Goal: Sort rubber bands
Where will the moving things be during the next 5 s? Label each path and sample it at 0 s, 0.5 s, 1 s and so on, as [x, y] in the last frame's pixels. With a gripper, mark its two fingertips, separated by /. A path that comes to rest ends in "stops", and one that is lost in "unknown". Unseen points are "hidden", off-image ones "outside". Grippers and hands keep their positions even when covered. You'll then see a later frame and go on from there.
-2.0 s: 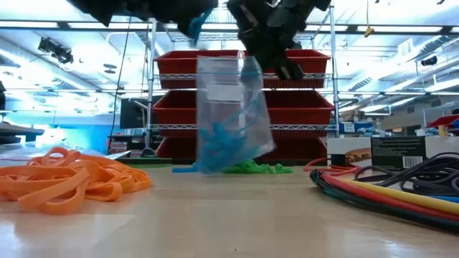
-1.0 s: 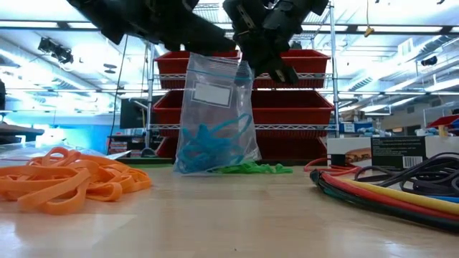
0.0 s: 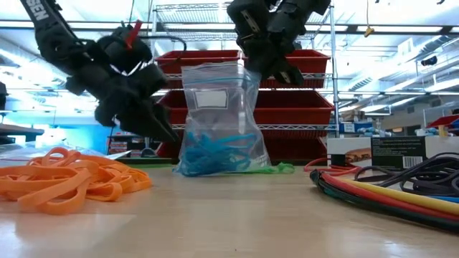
clear zip bag: [222, 120] [221, 120] [221, 120] [220, 120] [219, 120] [218, 120] [221, 117] [236, 106] [249, 97] [256, 103] [255, 112]
bunch of blue rubber bands: [214, 154] [214, 154] [214, 153] [214, 153] [213, 153] [213, 153] [216, 151] [234, 138] [247, 128] [254, 133] [250, 145]
blue rubber band: [209, 147] [209, 147] [209, 147] [209, 147] [209, 147] [209, 147] [212, 144] [230, 132] [243, 122] [249, 127] [244, 138]
blue rubber band: [188, 170] [188, 170] [174, 168] [172, 58] [199, 35] [207, 77] [208, 125] [208, 149] [209, 164] [210, 163] [205, 166]
robot's left gripper: [180, 143]/[173, 143] [191, 174]/[185, 175] [183, 166]/[183, 166] [178, 53]/[178, 53] [210, 16]/[209, 16] [218, 57]/[216, 53] [221, 48]/[214, 34] [196, 90]/[192, 88] [191, 150]/[185, 151] [200, 169]/[198, 172] [178, 162]/[178, 162]
robot's right gripper: [244, 88]/[244, 88] [244, 88]/[244, 88] [244, 88]/[244, 88] [243, 87]/[243, 87] [241, 86]/[241, 86] [240, 86]/[240, 86] [242, 87]/[242, 87] [252, 76]/[252, 76] [264, 53]/[264, 53] [265, 55]/[265, 55] [273, 73]/[273, 73]

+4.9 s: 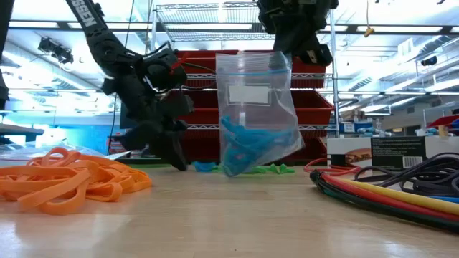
clear zip bag: [256, 112] [249, 112] [248, 112] [247, 112] [247, 112] [246, 111] [245, 111] [243, 109] [240, 110] stops
bunch of blue rubber bands: [252, 145] [242, 144] [241, 144] [240, 144] [240, 144] [239, 144] [238, 143] [237, 142] [233, 145] stops
blue rubber band: [246, 138] [237, 138] [236, 138] [235, 138] [235, 138] [234, 138] [233, 138] [232, 136] [228, 138] stops
blue rubber band: [205, 166] [204, 166] [205, 166] hidden [186, 145] [194, 121] [208, 38] [221, 22] [233, 50] [224, 74] [224, 125]
blue rubber band: [207, 168] [207, 168] [207, 168] hidden [186, 158] [193, 167] [197, 172] stops
robot's left gripper: [181, 172]/[181, 172] [189, 129]/[186, 129] [193, 167]/[191, 162] [203, 175]/[204, 174] [192, 156]/[192, 156] [194, 109]/[194, 109] [208, 10]/[207, 10] outside [242, 30]/[241, 28] [229, 63]/[218, 53] [217, 32]/[206, 23]
robot's right gripper: [273, 70]/[273, 70] [267, 68]/[267, 68] [266, 68]/[266, 68] [264, 67]/[264, 67] [264, 67]/[264, 67] [261, 66]/[261, 66] [260, 65]/[260, 65] [253, 62]/[253, 62] [254, 67]/[254, 67] stops

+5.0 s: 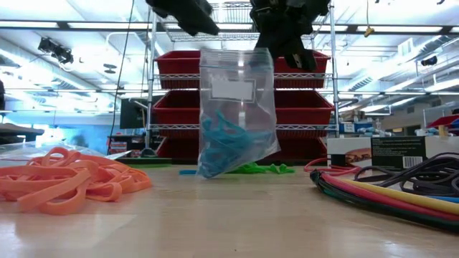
clear zip bag: [237, 112] [240, 114] [255, 115] [256, 114] [255, 115] [227, 118] [222, 121] stops
bunch of blue rubber bands: [229, 146] [231, 148] [247, 146] [250, 145] [248, 147] [218, 153] [213, 155] stops
blue rubber band: [225, 140] [227, 142] [243, 140] [246, 140] [244, 140] [215, 146] [208, 148] stops
blue rubber band: [224, 125] [227, 128] [241, 130] [242, 131] [241, 132] [216, 141] [212, 146] stops
blue rubber band: [197, 172] [197, 172] [201, 171] [207, 170] [200, 82] [228, 49] [223, 72] [226, 130] [228, 143] stops
robot's left gripper: [217, 32]/[206, 23] [182, 99]/[172, 98] [182, 167]/[173, 169] [198, 184]/[198, 184] [187, 100]/[187, 100] [217, 36]/[217, 36] [222, 76]/[219, 75] [228, 51]/[217, 45] [184, 77]/[168, 75] [196, 75]/[192, 79] [175, 76]/[170, 74]
robot's right gripper: [251, 66]/[251, 66] [255, 72]/[255, 72] [266, 70]/[266, 70] [268, 66]/[268, 66] [267, 68]/[267, 68] [251, 77]/[251, 77] [249, 81]/[249, 81] [248, 81]/[248, 81] [248, 81]/[248, 81] [248, 80]/[248, 80] [245, 80]/[245, 80]

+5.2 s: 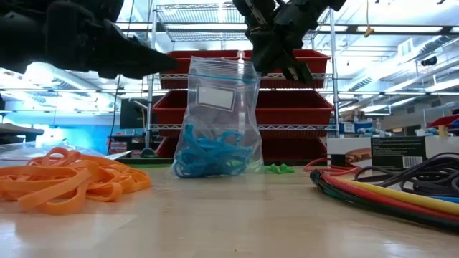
blue rubber band: [229, 141] [230, 140] [232, 140] [231, 142] [224, 143] [220, 142] [221, 143] [223, 144] stops
robot's left gripper: [179, 64]/[172, 61] [195, 83]/[193, 82] [197, 78]/[197, 77] [195, 83]/[195, 83] [185, 78]/[185, 78] [178, 90]/[178, 90] [179, 86]/[179, 86] [181, 80]/[181, 80] stops
robot's right gripper: [244, 81]/[244, 81] [243, 82]/[243, 82] [243, 84]/[243, 84] [243, 83]/[245, 85] [241, 72]/[249, 83] [198, 8]/[203, 26] [177, 38]/[182, 48] [180, 74]/[185, 81] [189, 80]/[192, 84] [195, 84]/[196, 86] [204, 91]/[204, 91]

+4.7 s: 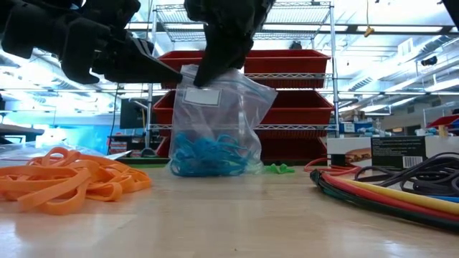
clear zip bag: [219, 121] [220, 122] [220, 123] [221, 124] [221, 124] [221, 124] [223, 124] [223, 124] [222, 123] [224, 125] [228, 128]
robot's left gripper: [181, 78]/[181, 78] [180, 77]/[179, 77] [189, 81]/[187, 79] [194, 85]/[192, 81] [196, 80]/[194, 77] [200, 91]/[198, 88] [205, 86]/[203, 83] [203, 84]/[202, 82] [203, 84]/[202, 81] [202, 85]/[201, 85] [197, 95]/[197, 95]
robot's right gripper: [199, 87]/[199, 88] [205, 91]/[205, 91] [204, 91]/[204, 91] [204, 91]/[204, 91] [204, 91]/[204, 91] [204, 91]/[204, 91] [205, 92]/[205, 92] [204, 91]/[205, 92] [202, 90]/[204, 92] [217, 98]/[217, 98] [261, 112]/[261, 112]

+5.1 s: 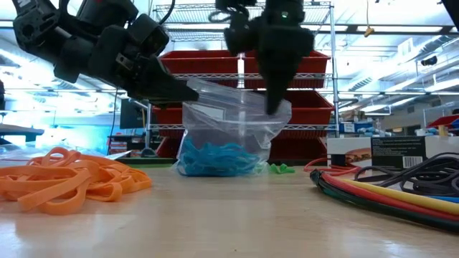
clear zip bag: [229, 129] [222, 129] [219, 129] [219, 129] [221, 125] [228, 114] [249, 103] [280, 92] [311, 81] [370, 76] [408, 74]
bunch of blue rubber bands: [216, 158] [210, 159] [207, 159] [208, 159] [211, 153] [219, 137] [239, 126] [269, 118] [299, 109] [358, 108] [401, 106]
blue rubber band: [212, 153] [206, 154] [204, 154] [204, 154] [208, 148] [216, 133] [236, 122] [265, 114] [295, 105] [353, 104] [395, 102]
blue rubber band: [216, 153] [210, 153] [208, 153] [209, 153] [212, 147] [219, 133] [240, 122] [270, 113] [300, 104] [359, 103] [402, 100]
blue rubber band: [230, 151] [222, 152] [218, 152] [218, 151] [220, 145] [227, 132] [248, 121] [278, 111] [308, 101] [370, 98] [423, 91]
robot's left gripper: [196, 96]/[196, 96] [188, 94]/[188, 94] [187, 99]/[186, 99] [187, 95]/[183, 92] [190, 89]/[190, 89] [222, 70]/[222, 70] [194, 96]/[194, 96] [218, 42]/[218, 42] [273, 37]/[273, 37] [332, 38]/[332, 38] [365, 28]/[365, 28]
robot's right gripper: [274, 115]/[274, 115] [298, 113]/[298, 113] [308, 107]/[307, 106] [303, 105]/[303, 104] [318, 96]/[317, 95] [343, 68]/[343, 67] [388, 94]/[388, 93] outside outside outside outside

